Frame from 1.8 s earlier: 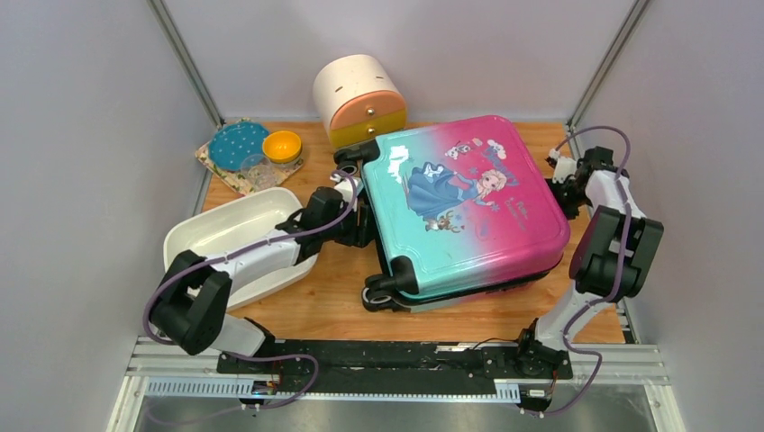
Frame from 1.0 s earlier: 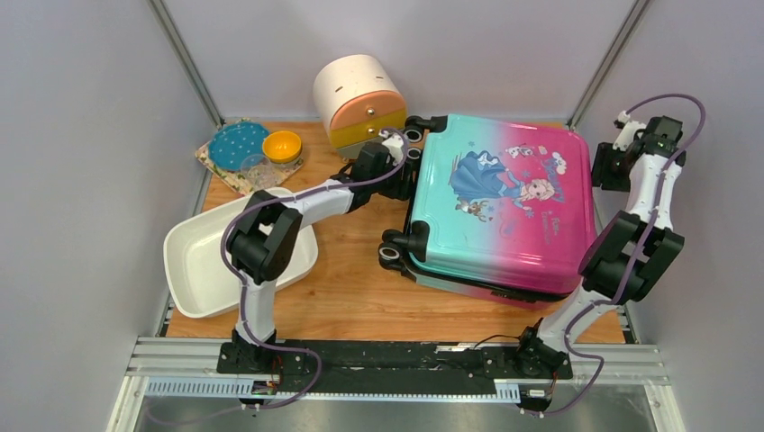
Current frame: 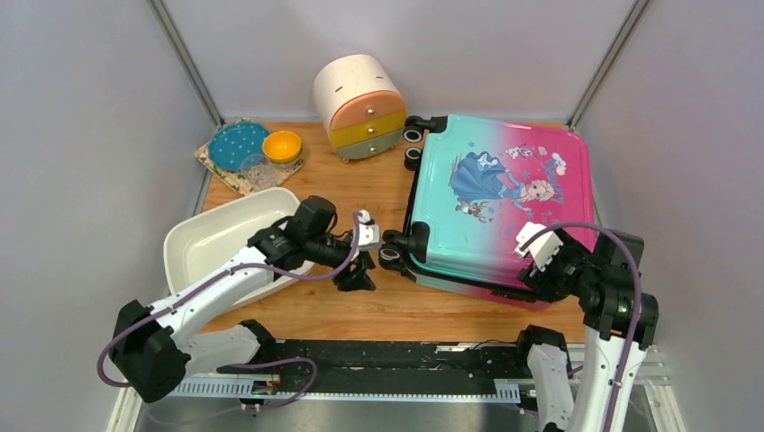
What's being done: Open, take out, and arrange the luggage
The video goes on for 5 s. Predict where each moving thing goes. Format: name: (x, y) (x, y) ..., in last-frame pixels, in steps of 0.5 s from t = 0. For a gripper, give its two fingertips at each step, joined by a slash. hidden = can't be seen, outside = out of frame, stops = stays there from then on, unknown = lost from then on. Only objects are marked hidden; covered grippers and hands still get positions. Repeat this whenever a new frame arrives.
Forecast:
pink and teal suitcase: (495, 209) (497, 205) (501, 185) (504, 175) (505, 175) (508, 175) (518, 171) (518, 167) (501, 158) (493, 143) (491, 139)
robot's left gripper: (375, 269)/(376, 288) (401, 266)/(405, 283) (419, 234)/(428, 254) (401, 209)/(408, 237) (419, 210)/(422, 237) (423, 217)/(426, 232) (432, 159)/(438, 175) (428, 152)/(435, 166) (378, 174)/(390, 203) (459, 211)/(456, 238) (464, 253)/(462, 261)
robot's right gripper: (530, 274)/(549, 248) (529, 269)/(546, 248) (553, 224)/(573, 209) (528, 245)/(552, 229) (517, 264)/(539, 248) (516, 266)/(535, 248) (513, 265)/(526, 253) (529, 187)/(548, 179) (541, 118)/(565, 111) (541, 83)/(566, 78) (552, 58)/(581, 56)

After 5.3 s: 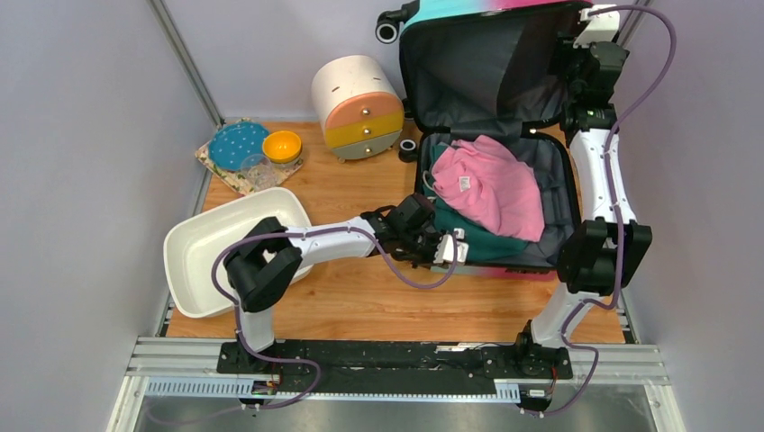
white plastic tub: (240, 252) (240, 252) (240, 252) (242, 253) (263, 262) (295, 265) (317, 263) (318, 262) (318, 261) (321, 253) (329, 235)
robot's left gripper: (449, 269)/(449, 269) (457, 267)/(457, 271) (409, 194)/(414, 224) (291, 237)/(307, 253) (321, 266)/(326, 284) (367, 263)/(365, 282) (387, 274)/(374, 293) (335, 219)/(336, 245) (303, 211)/(307, 231) (310, 209)/(311, 212) (336, 184)/(336, 192)
robot's right gripper: (562, 49)/(591, 49) (551, 64)/(583, 63) (546, 90)/(581, 84) (525, 157)/(557, 149) (523, 171)/(555, 161) (512, 205)/(537, 195) (498, 215)/(519, 206) (494, 217)/(514, 207) stops

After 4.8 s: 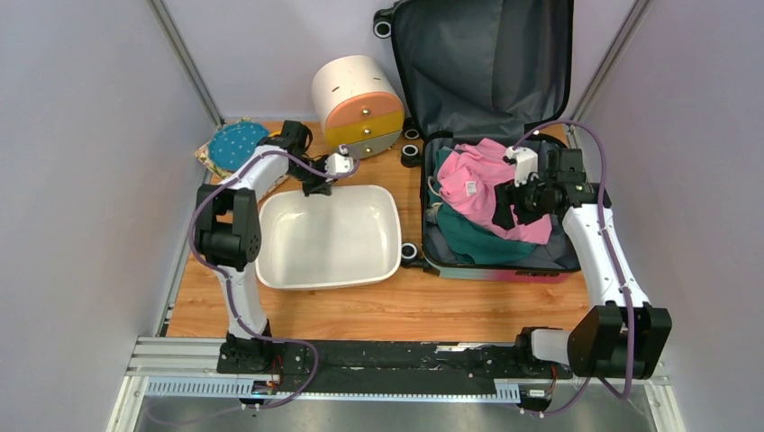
pink garment: (497, 191) (497, 191) (497, 191) (500, 193) (501, 192) (501, 192) (501, 192) (496, 191) (490, 188) (482, 184) (478, 179)
robot's left gripper: (332, 193)/(332, 193) (335, 168)/(341, 190) (356, 180)/(368, 199) (404, 174)/(424, 178) (431, 173)/(450, 167) (453, 171)/(469, 166) (453, 184)/(471, 178) (467, 179)/(467, 179) (443, 172)/(443, 172) (436, 167)/(436, 167) (431, 165)/(431, 165)
robot's right gripper: (493, 221)/(512, 212) (476, 213)/(496, 201) (462, 203)/(471, 196) (479, 188)/(479, 188) (471, 193)/(471, 193) (465, 195)/(465, 195) (465, 193)/(465, 193) (461, 196)/(466, 193) (508, 203)/(528, 194) (499, 234)/(512, 225) (505, 229)/(508, 227)

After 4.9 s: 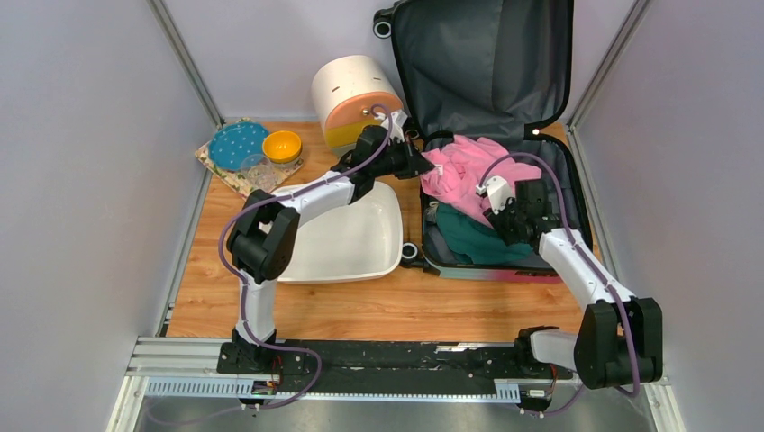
pink garment: (479, 180) (470, 174) (480, 174) (485, 175) (486, 174) (407, 195) (351, 216) (329, 220) (324, 224) (331, 229) (335, 229)
robot's left gripper: (432, 165)/(432, 165) (400, 159)/(414, 169) (440, 175)/(441, 204) (442, 170)/(445, 192) (439, 161)/(439, 161) (354, 153)/(354, 153) (285, 186)/(285, 186) (264, 170)/(264, 170) (283, 183)/(283, 183) (284, 198)/(284, 198) (291, 207)/(291, 207)
robot's right gripper: (501, 232)/(508, 226) (515, 188)/(515, 188) (519, 180)/(519, 180) (520, 178)/(520, 178) (520, 155)/(520, 155) (445, 144)/(445, 144) (357, 174)/(357, 174) (343, 200)/(343, 200) (371, 175)/(372, 175) (372, 186)/(373, 186) (374, 199)/(374, 199)

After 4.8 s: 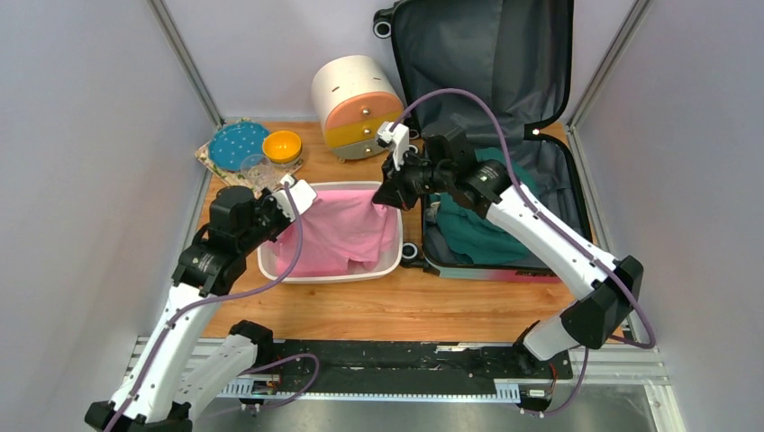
dark green garment: (486, 210) (486, 210) (486, 210) (486, 210) (486, 210) (487, 210) (492, 207) (504, 193) stops
robot's left gripper: (287, 204)/(287, 204) (290, 193)/(290, 193) (303, 235)/(304, 236) (305, 209)/(314, 234) (331, 202)/(340, 223) (333, 200)/(343, 221) (341, 206)/(348, 221) (344, 203)/(351, 217) (344, 202)/(351, 216) (345, 202)/(352, 215) (408, 190)/(410, 204)
robot's right gripper: (375, 199)/(375, 198) (373, 187)/(373, 187) (378, 221)/(379, 220) (385, 209)/(394, 192) (450, 209)/(469, 191) (448, 230)/(465, 209) (470, 204)/(471, 203) (491, 178)/(492, 178) (479, 190)/(483, 188) (487, 180)/(489, 179) (488, 177)/(490, 177)

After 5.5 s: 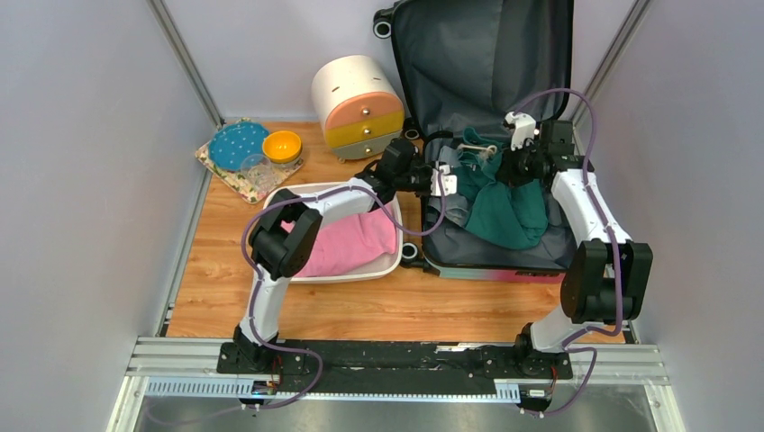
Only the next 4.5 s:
dark green garment: (503, 193) (503, 193) (505, 192) (507, 192) (505, 185) (488, 170) (427, 195) (366, 220) (339, 205) (327, 195)
robot's left gripper: (451, 175)/(451, 188) (460, 175)/(457, 191) (466, 184)/(460, 203) (472, 183)/(467, 198) (477, 179)/(477, 179) (467, 159)/(467, 159) (376, 196)/(376, 196) (329, 212)/(329, 212) (317, 212)/(317, 212) (318, 235)/(318, 235)
robot's right gripper: (498, 176)/(499, 176) (500, 176)/(501, 175) (504, 175)/(506, 174) (507, 174)/(508, 174) (505, 173)/(506, 173) (498, 153)/(499, 153) (391, 196)/(392, 195) (337, 206)/(338, 205) (320, 190)/(321, 189) (318, 208)/(318, 207)

